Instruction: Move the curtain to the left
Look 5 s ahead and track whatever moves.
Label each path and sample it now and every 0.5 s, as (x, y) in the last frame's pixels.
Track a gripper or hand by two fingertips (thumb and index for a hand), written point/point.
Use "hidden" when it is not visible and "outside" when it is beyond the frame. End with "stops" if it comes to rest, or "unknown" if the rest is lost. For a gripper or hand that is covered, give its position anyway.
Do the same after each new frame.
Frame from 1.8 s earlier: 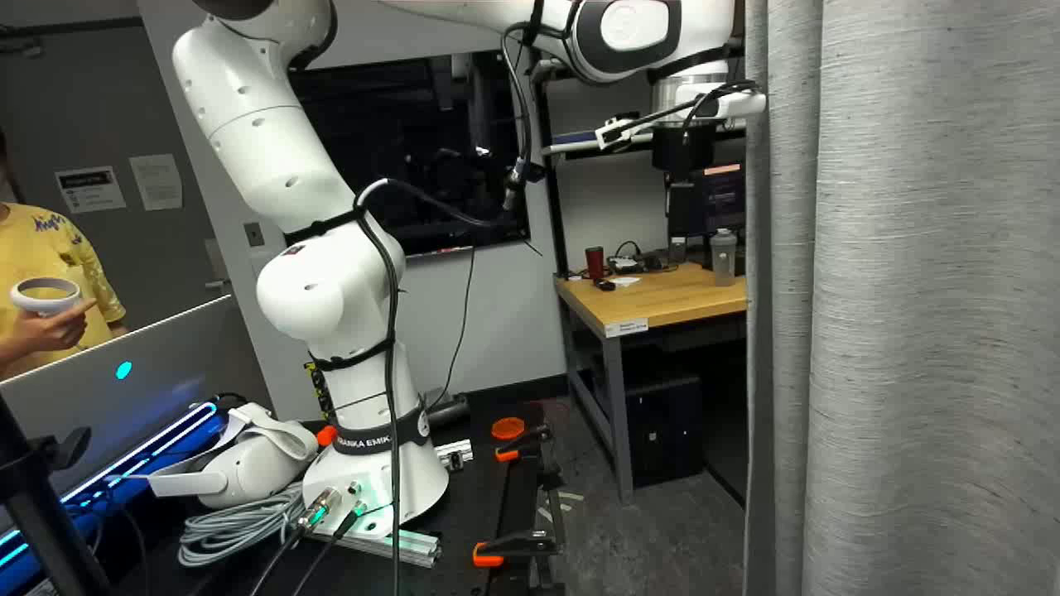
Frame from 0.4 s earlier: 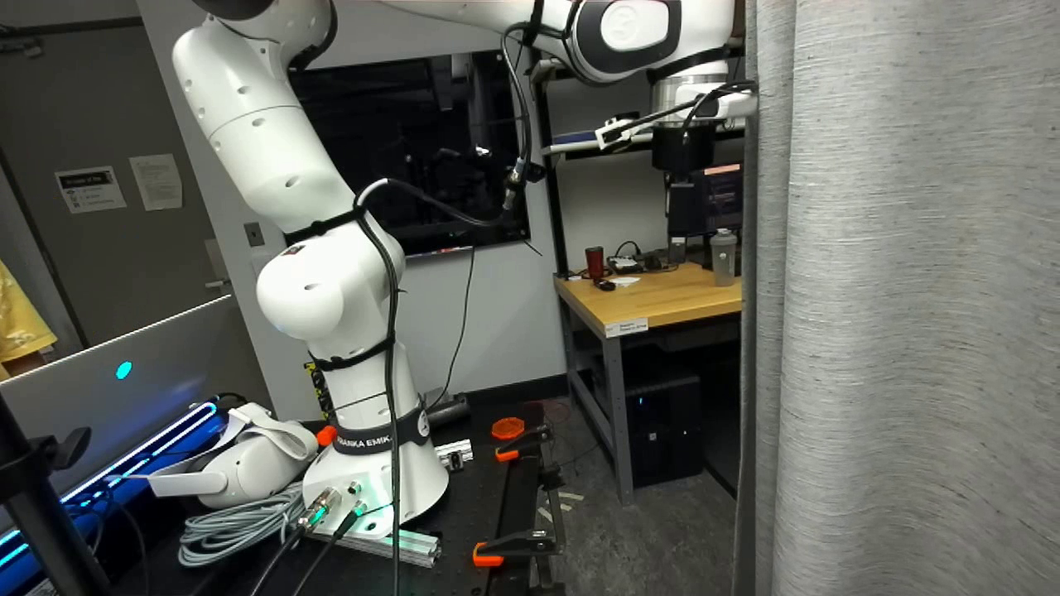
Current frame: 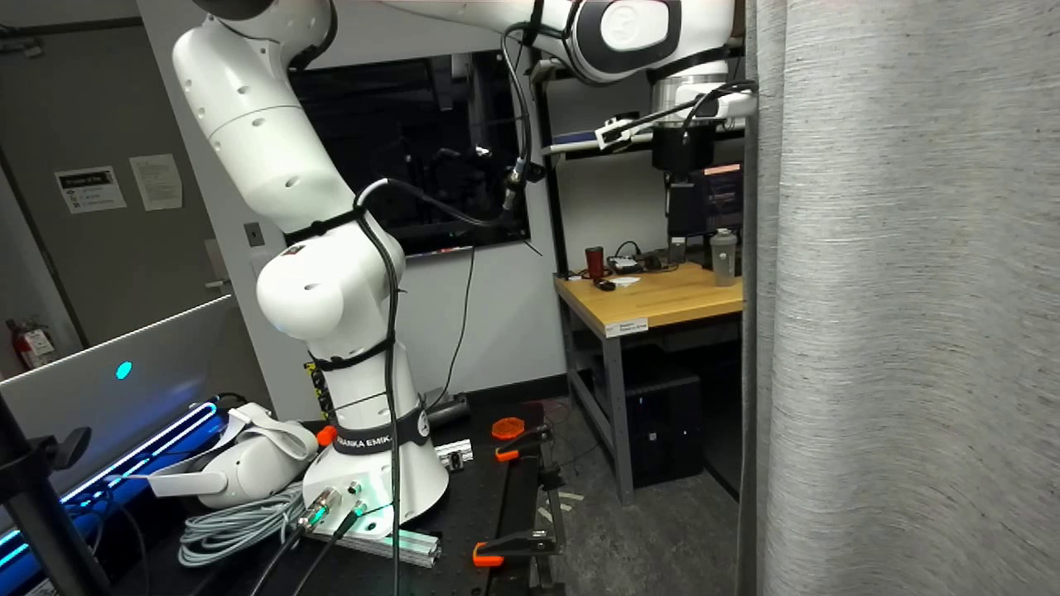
gripper: (677, 261)/(675, 244) (677, 261)/(675, 244) (677, 261)/(675, 244) (677, 261)/(675, 244) (702, 240)/(696, 224) (729, 190)/(717, 180) (743, 135)/(727, 137) (760, 93)/(741, 102) (762, 104)/(745, 113) (743, 141)/(733, 145) (762, 116)/(752, 125)

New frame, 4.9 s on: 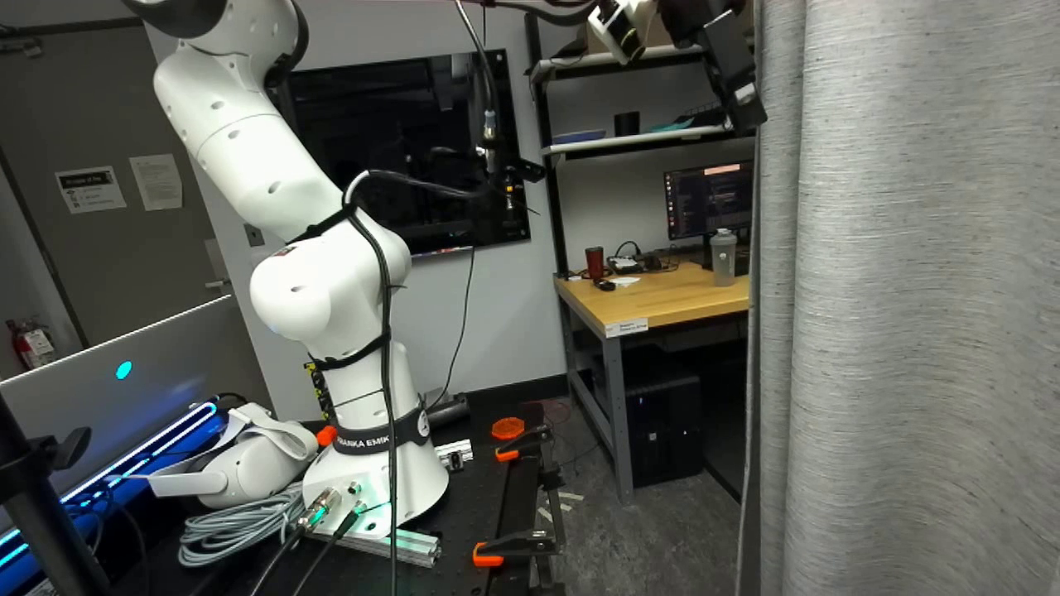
grey curtain: (904, 300) (909, 300) (912, 299) (913, 298) (914, 299) (917, 300) (916, 298) (897, 293) (867, 290) (835, 292) (820, 293)
white VR controller: hidden hidden hidden hidden hidden hidden hidden hidden (10, 121) (44, 153) (64, 177)
human hand: outside outside outside outside outside outside outside outside (5, 113)/(33, 109) (40, 146)/(75, 137) (65, 172)/(97, 162)
gripper: (757, 124)/(748, 132) (798, 65)/(776, 80) (820, 6)/(784, 32) outside outside outside outside outside outside outside (588, 13)/(587, 14)

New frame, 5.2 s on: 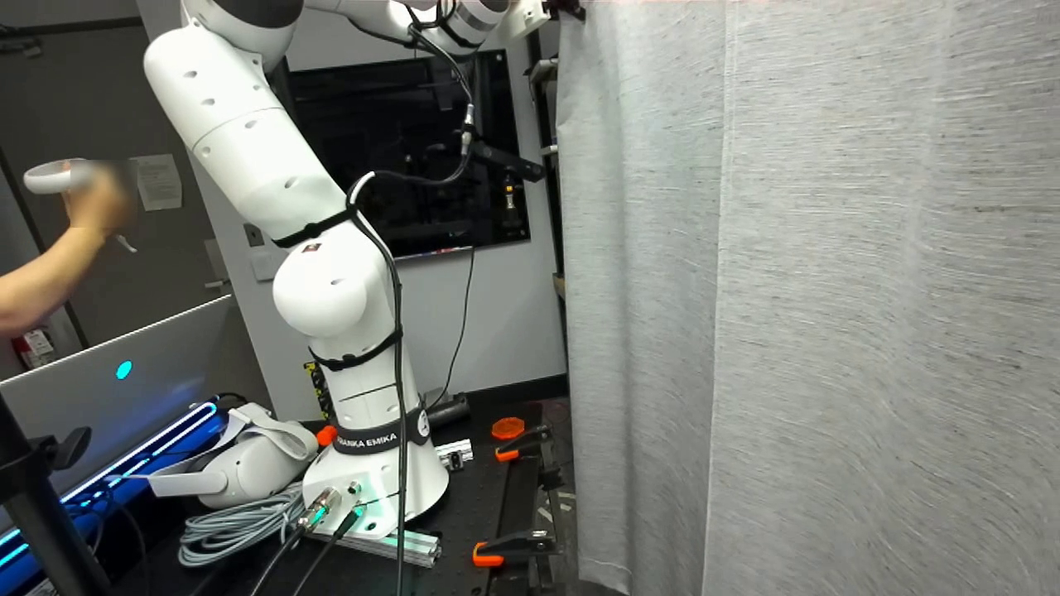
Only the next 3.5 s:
grey curtain: (815, 293) (817, 290) (821, 291) (830, 294) (841, 293) stops
white VR controller: (70, 184) (21, 203) (8, 167) hidden hidden hidden hidden hidden
human hand: (73, 180)/(103, 171) (16, 200)/(47, 190) (8, 167)/(36, 157) (0, 168)/(7, 158) (0, 171)/(7, 157) outside outside outside
gripper: (582, 14)/(581, 14) (572, 14)/(570, 14) (586, 15)/(585, 15) (616, 14)/(615, 15) (634, 8)/(633, 9) stops

